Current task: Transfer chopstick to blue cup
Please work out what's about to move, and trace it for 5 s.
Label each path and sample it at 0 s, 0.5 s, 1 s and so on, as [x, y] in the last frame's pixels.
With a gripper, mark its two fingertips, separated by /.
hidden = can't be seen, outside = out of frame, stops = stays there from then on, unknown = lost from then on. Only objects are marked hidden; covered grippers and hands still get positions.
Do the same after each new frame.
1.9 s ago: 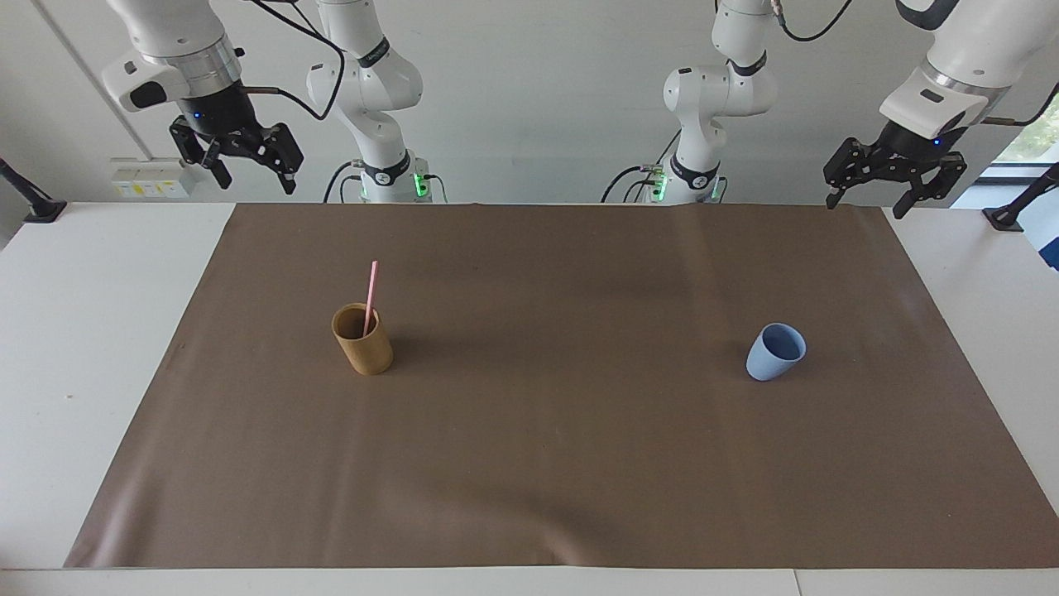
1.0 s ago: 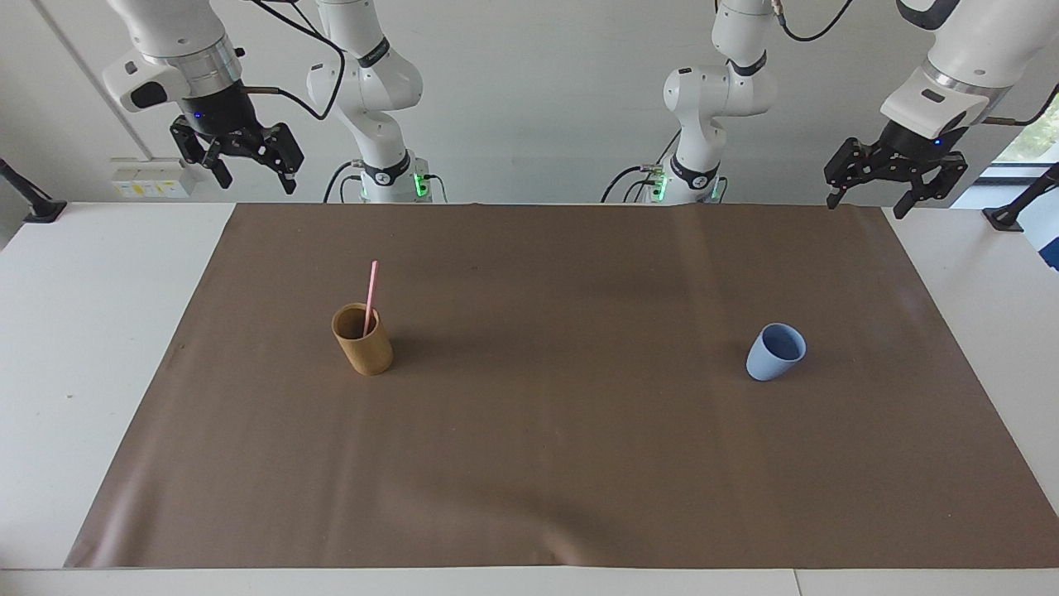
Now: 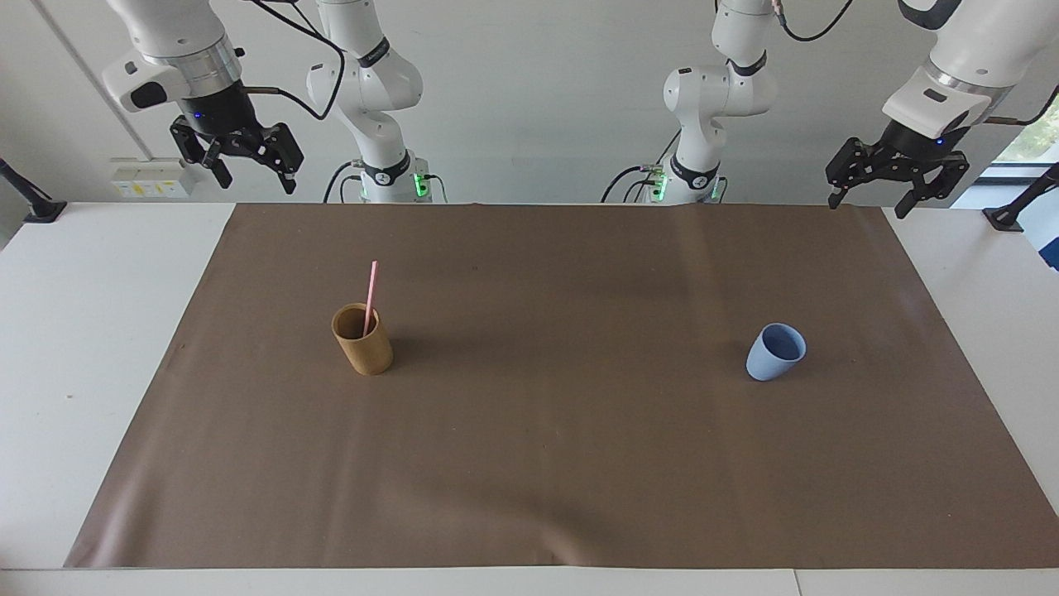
blue cup: [774, 353] [774, 353] [774, 353] [774, 353] [774, 353] [774, 353] [774, 353] [774, 353] [771, 354] [759, 354] [649, 343]
robot's left gripper: [837, 204]/[900, 212] [838, 204]/[900, 212] [838, 204]/[900, 212] [837, 204]/[900, 212] [835, 205]/[898, 212] [818, 269]/[874, 274] [803, 314]/[854, 317] [783, 350]/[831, 350] [779, 359]/[802, 358] [775, 359]/[777, 359] [664, 346]/[666, 346]

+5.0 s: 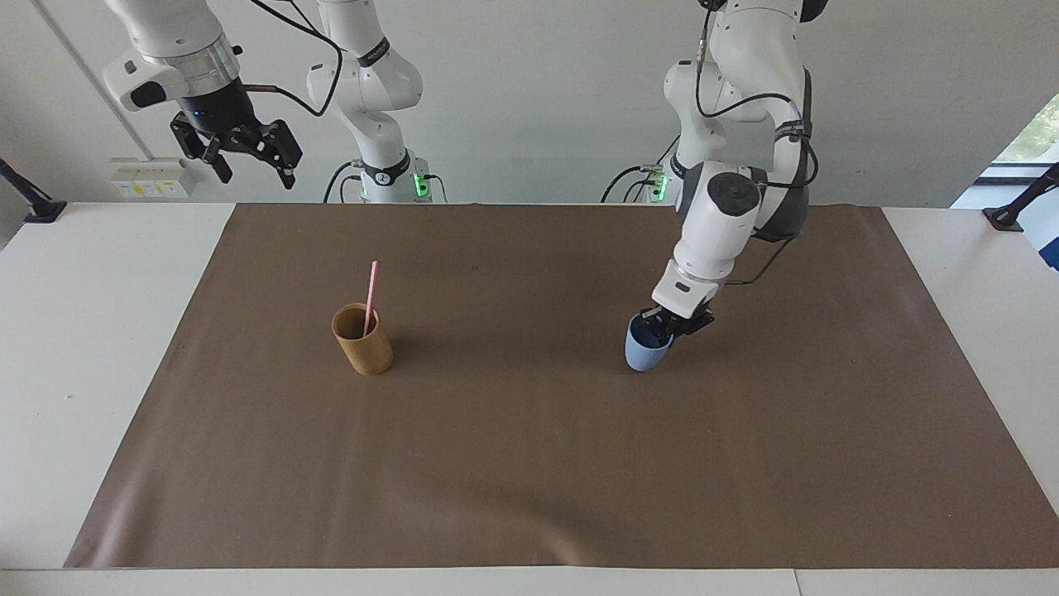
blue cup: [647, 343] [571, 315] stops
robot's left gripper: [662, 346]/[664, 345] [587, 318]/[589, 317] [568, 319]/[591, 319] [606, 289]/[654, 292] [713, 270]/[765, 276] [803, 234]/[861, 240] [821, 227]/[878, 233] [826, 224]/[885, 231] [821, 223]/[880, 231] stops
robot's right gripper: [230, 178]/[288, 184] [231, 179]/[290, 184] [231, 178]/[289, 183] [237, 181]/[295, 186] [284, 216]/[332, 227] [327, 264]/[365, 281] [341, 271]/[376, 290] [356, 267]/[388, 285] [371, 275]/[384, 282] [376, 276]/[378, 277] [365, 266]/[368, 268]

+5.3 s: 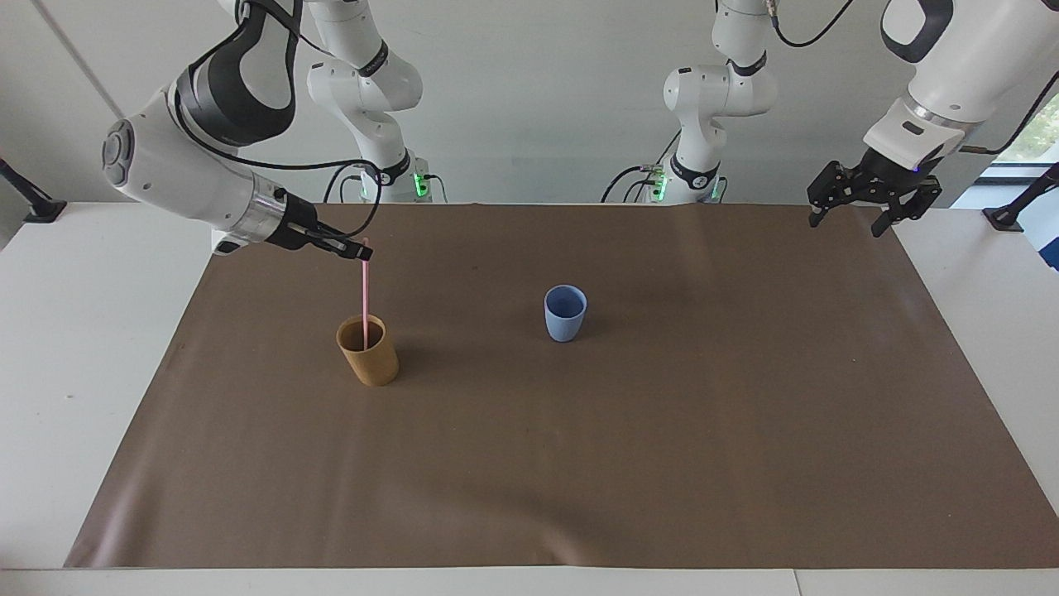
pink chopstick: [364, 296] [366, 251] [454, 233] [539, 245] [580, 262] [575, 272] [574, 283] stops
robot's right gripper: [367, 251]/[370, 253] [366, 200]/[369, 201] [452, 180]/[455, 182] [555, 204]/[557, 207] [592, 221]/[593, 224] [586, 225]/[587, 229] [583, 234]/[590, 250] [560, 217]/[583, 248] [471, 204]/[510, 219] [357, 227]/[411, 231] [254, 187]/[310, 193]

